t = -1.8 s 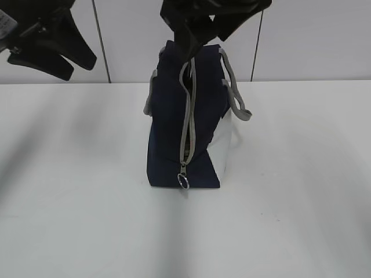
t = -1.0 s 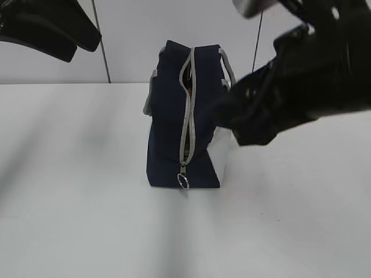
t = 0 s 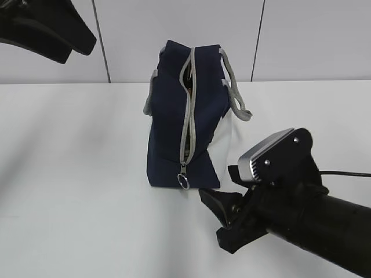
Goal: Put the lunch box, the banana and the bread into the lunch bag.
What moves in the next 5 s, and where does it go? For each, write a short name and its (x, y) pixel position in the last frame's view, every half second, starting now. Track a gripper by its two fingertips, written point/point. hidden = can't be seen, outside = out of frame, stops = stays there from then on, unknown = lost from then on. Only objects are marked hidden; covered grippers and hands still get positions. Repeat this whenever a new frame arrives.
robot's left gripper: (71, 57)/(91, 49) (70, 57)/(90, 50) (68, 58)/(88, 52) (65, 95)/(84, 93) (70, 112)/(88, 111) (71, 111)/(89, 110) stops
robot's right gripper: (201, 189)/(225, 169) (197, 197)/(216, 182) (194, 196)/(207, 182) (187, 199)/(199, 184) (181, 189)/(193, 175) (182, 186)/(191, 176) (180, 191)/(187, 182) (185, 183)/(185, 183) (184, 185)/(184, 185) (181, 180)/(181, 180) (186, 189)/(186, 189)

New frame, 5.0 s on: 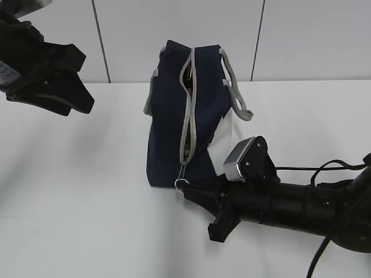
navy and white lunch bag: (188, 116) (188, 114) (189, 111) (188, 109) (187, 107) (189, 104) (188, 98) (187, 104) (188, 99) stops
robot's left gripper: (74, 110)/(91, 108) (74, 110)/(91, 108) (76, 106)/(93, 104) (85, 115)/(99, 114) (99, 106)/(111, 105) (113, 94)/(124, 93) (124, 104)/(134, 104) (131, 99)/(141, 100) (134, 94)/(143, 95) (140, 91)/(148, 92) (141, 91)/(150, 92)
robot's right gripper: (186, 189)/(186, 189) (191, 173)/(191, 173) (187, 146)/(187, 146) (185, 109)/(185, 109) (184, 65)/(184, 65) (195, 44)/(195, 44) (192, 23)/(192, 23) (188, 35)/(188, 35) (195, 20)/(195, 20) (198, 13)/(198, 13) (195, 17)/(195, 17)

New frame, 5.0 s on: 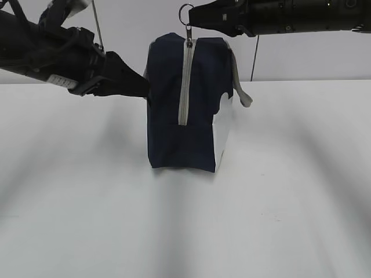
navy and white lunch bag: (189, 101) (188, 104) (189, 105) (190, 106) (189, 106) (188, 106) (184, 111) (184, 115) (182, 119) (176, 123) (170, 130)
robot's left gripper: (142, 90)/(151, 91) (138, 74)/(155, 77) (155, 77)/(165, 79) (163, 83)/(165, 83) (162, 84)/(162, 84) (161, 89)/(162, 89) (156, 92)/(156, 92) (155, 103)/(155, 103) (150, 117)/(150, 117) (139, 125)/(139, 125) (127, 132)/(127, 132)
robot's right gripper: (195, 17)/(195, 17) (193, 23)/(193, 23) (193, 25)/(193, 25) (193, 26)/(193, 26) (191, 24)/(191, 24) (195, 7)/(195, 7) (199, 14)/(199, 14) (198, 21)/(198, 21) (192, 22)/(192, 22) (185, 27)/(185, 27) (184, 39)/(184, 39)

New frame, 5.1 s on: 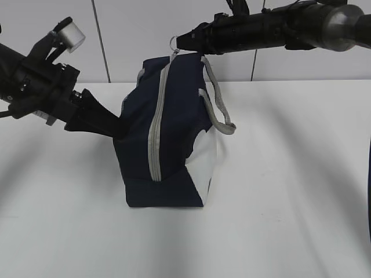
robot's left gripper: (126, 134)/(126, 134) (123, 138)/(123, 138) (109, 107)/(114, 105) (90, 43)/(100, 31) (129, 53)/(139, 43) (140, 61)/(150, 52) (146, 64)/(156, 57) (147, 63)/(155, 58) (150, 66)/(157, 61) (156, 66)/(157, 66) (160, 58)/(160, 58)

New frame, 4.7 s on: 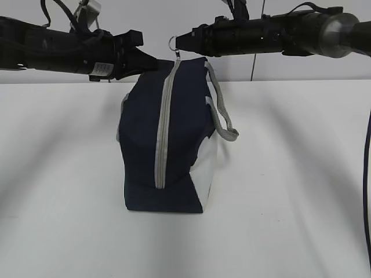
robot's left gripper: (159, 66)/(159, 66) (160, 57)/(160, 56) (162, 59)/(163, 59) (163, 62)/(163, 62) (162, 63)/(162, 63) (152, 65)/(164, 62) (114, 57)/(130, 51) (85, 88)/(102, 81) (10, 134)/(34, 133) outside outside
robot's right gripper: (182, 43)/(182, 43) (182, 43)/(182, 43) (184, 55)/(184, 55) (183, 69)/(183, 69) (182, 78)/(182, 78) (175, 48)/(189, 51) (182, 12)/(199, 18) outside/(201, 6) outside/(210, 3) (226, 31)/(251, 32) (221, 103)/(249, 94)

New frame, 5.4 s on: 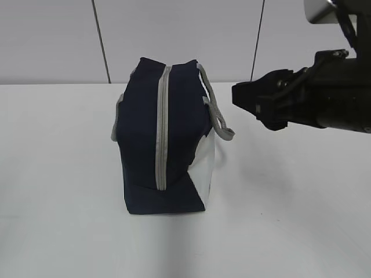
robot's right gripper: (232, 95)/(261, 86) (237, 85)/(266, 76) (235, 86)/(264, 77) (259, 97)/(290, 84) (254, 118)/(282, 99) (279, 90)/(310, 71) outside outside outside outside outside

